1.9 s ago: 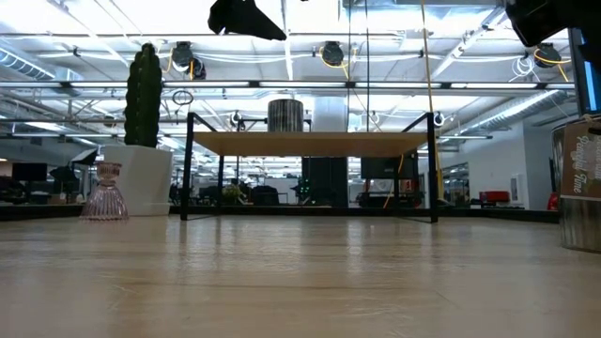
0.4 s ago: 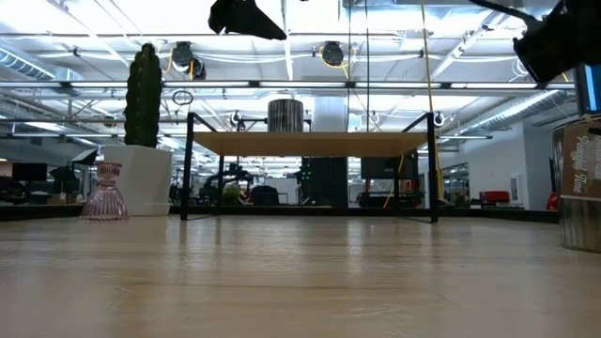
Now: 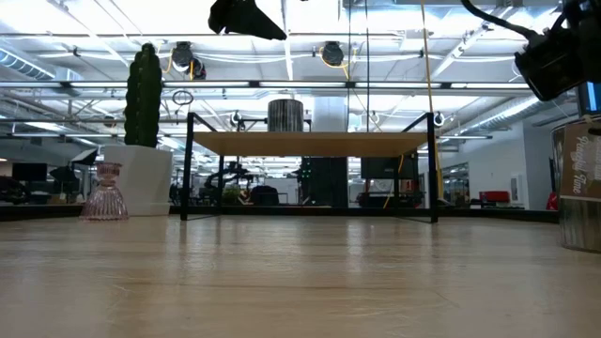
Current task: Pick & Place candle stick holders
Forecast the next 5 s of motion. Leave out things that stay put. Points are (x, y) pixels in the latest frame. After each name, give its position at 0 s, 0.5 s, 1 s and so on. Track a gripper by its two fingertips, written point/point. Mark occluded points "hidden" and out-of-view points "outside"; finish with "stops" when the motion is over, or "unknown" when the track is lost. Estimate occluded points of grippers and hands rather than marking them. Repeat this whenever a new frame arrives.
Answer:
silver candle jar with brown tag: (590, 185) (591, 184) (596, 172) (589, 169) (556, 156) (483, 101) (432, 86) (393, 77) (379, 75) stops
robot's left gripper: (287, 36)/outside (287, 36)/outside (287, 36)/outside (287, 35)/outside (289, 33)/outside (315, 50)/(334, 10) (351, 75)/(368, 26) (361, 79)/(375, 28) (375, 89)/(387, 33) (377, 87)/(386, 30) (378, 85)/(390, 38)
robot's right gripper: outside outside outside outside (562, 136)/(562, 136) (483, 85)/(483, 85) (444, 83)/(444, 83) (410, 75)/(410, 75) (395, 72)/(395, 72) (381, 64)/(381, 64) (380, 64)/(380, 64)

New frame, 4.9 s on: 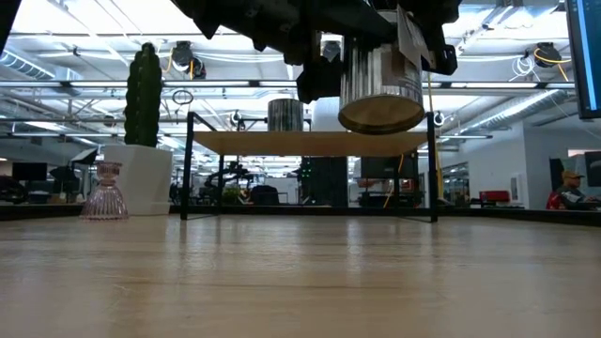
silver candle jar with brown tag: (381, 73) (378, 73) (326, 106) (278, 88) (239, 77) (236, 104) (239, 112) (241, 115) stops
robot's left gripper: (378, 85)/(390, 36) (373, 87)/(386, 40) (328, 113)/(341, 77) (270, 65)/(293, 44) (229, 76)/(258, 71) (226, 104)/(255, 96) (229, 113)/(258, 105) (233, 121)/(262, 113) stops
robot's right gripper: (380, 64)/(380, 64) (377, 57)/(379, 62) (380, 36)/(384, 51) (405, 40)/(408, 51) (425, 53)/(428, 63) (422, 56)/(425, 65) (419, 54)/(422, 64) (415, 51)/(419, 61) stops

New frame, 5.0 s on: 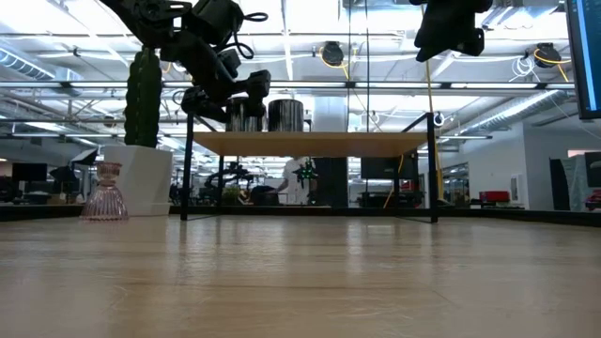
robot's left gripper: (235, 122)/(265, 115) (236, 122)/(266, 116) (232, 125)/(263, 119) (230, 128)/(262, 123) (230, 120)/(261, 113) (228, 87)/(258, 77) (237, 16)/outside (189, 5)/outside (11, 61)/outside outside outside

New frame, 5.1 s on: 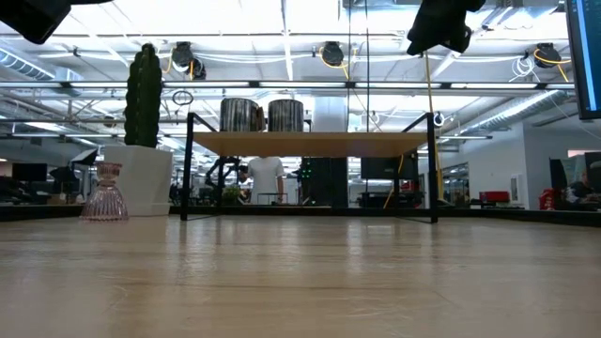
silver candle jar with orange label: hidden hidden hidden hidden hidden hidden hidden hidden (34, 161) (137, 100) (197, 79)
robot's left gripper: outside outside outside outside outside outside outside outside (22, 121)/(22, 121) (124, 50)/(124, 50) (241, 45)/(241, 45)
robot's right gripper: (408, 44)/(410, 54) (409, 44)/(410, 54) (409, 46)/(408, 54) (413, 27)/(412, 35) (429, 44)/(428, 53) (437, 44)/(435, 54) stops

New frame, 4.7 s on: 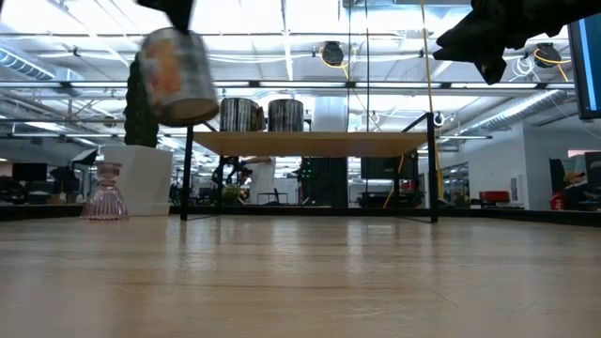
silver candle jar with orange label: (178, 77) (209, 81) (240, 84) (266, 89) (269, 95) (271, 97) (273, 100) (274, 99) (275, 97) (267, 95) (255, 100)
robot's left gripper: (179, 39)/(179, 39) (263, 51)/(263, 51) (271, 50)/(271, 50) (270, 69)/(270, 69) (272, 71)/(272, 71) (273, 73)/(273, 73) (273, 76)/(273, 76) (273, 76)/(273, 76) (275, 74)/(275, 74) (268, 63)/(268, 63) (256, 75)/(256, 75)

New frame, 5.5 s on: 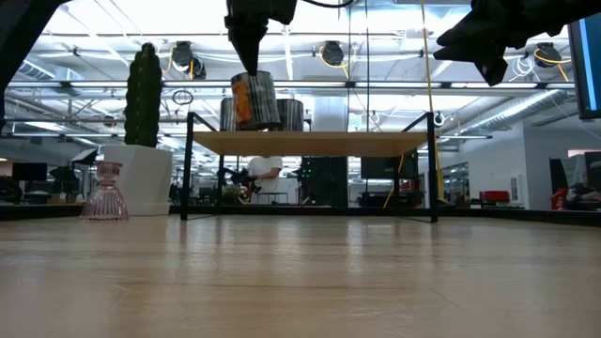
robot's left gripper: (254, 78)/(254, 78) (254, 79)/(254, 79) (254, 79)/(254, 79) (256, 81)/(256, 81) (260, 85)/(260, 85) (269, 83)/(269, 83) (244, 40)/(249, 36) (223, 71)/(228, 68) (228, 97)/(229, 97) (236, 103)/(236, 103) (242, 105)/(242, 105)

